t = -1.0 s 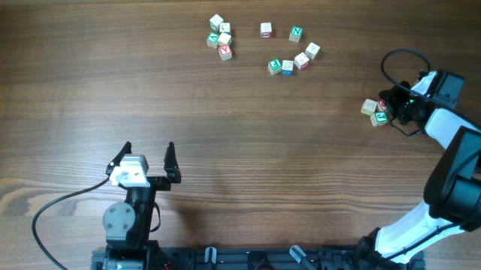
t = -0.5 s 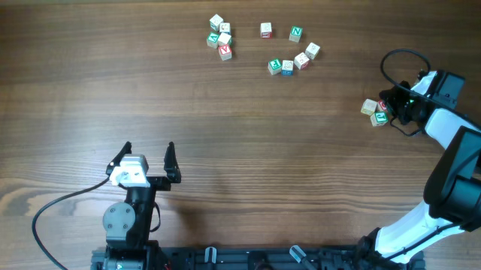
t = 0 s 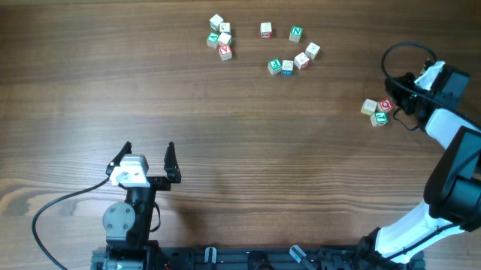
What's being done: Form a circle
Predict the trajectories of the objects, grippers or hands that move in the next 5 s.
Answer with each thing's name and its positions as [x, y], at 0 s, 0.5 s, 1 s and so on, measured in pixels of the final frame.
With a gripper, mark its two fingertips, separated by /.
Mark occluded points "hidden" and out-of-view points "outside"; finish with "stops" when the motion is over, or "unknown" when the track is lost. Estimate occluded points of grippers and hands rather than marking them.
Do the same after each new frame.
right gripper: [388, 92]/[389, 89] [389, 92]/[391, 89] [419, 126]/[454, 140] [411, 148]/[456, 167] [371, 130]/[411, 138] [366, 132]/[403, 140] [365, 132]/[403, 138] stops

